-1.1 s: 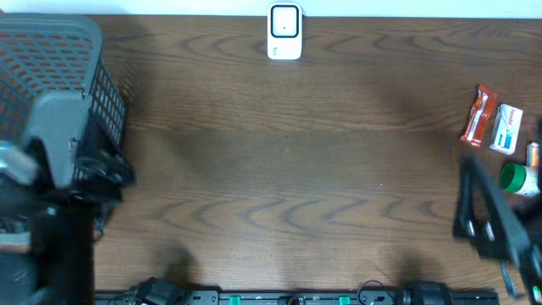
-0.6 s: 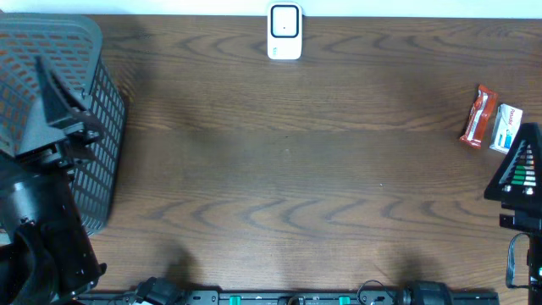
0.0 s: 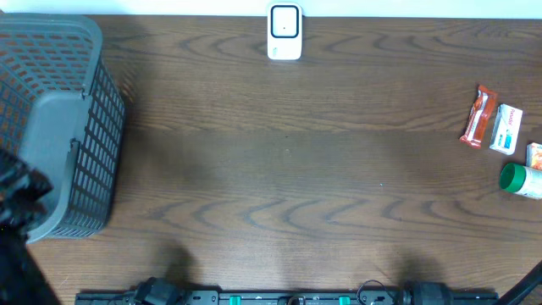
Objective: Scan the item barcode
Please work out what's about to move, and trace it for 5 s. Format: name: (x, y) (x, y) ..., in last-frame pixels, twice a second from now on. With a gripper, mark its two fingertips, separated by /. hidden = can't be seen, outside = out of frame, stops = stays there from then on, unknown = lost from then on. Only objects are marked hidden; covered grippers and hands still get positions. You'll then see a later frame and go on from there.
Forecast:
robot's left gripper: outside outside outside outside outside outside outside outside (55, 204)/(97, 171) (99, 201)/(130, 175) (104, 178)/(135, 160)
robot's right gripper: outside (528, 234)/outside (500, 192)/(534, 189) (433, 160)/(463, 160) (410, 165)/(438, 177) stops

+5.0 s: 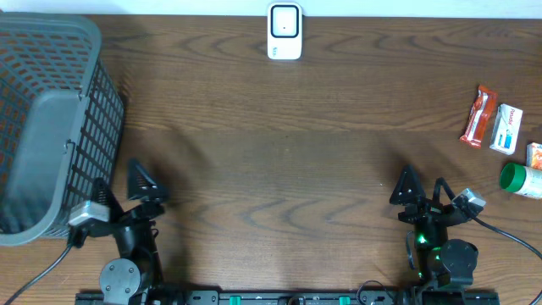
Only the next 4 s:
robot's left gripper: (104, 178)/(135, 160) (125, 189)/(163, 174) (131, 187)/(168, 174) stops

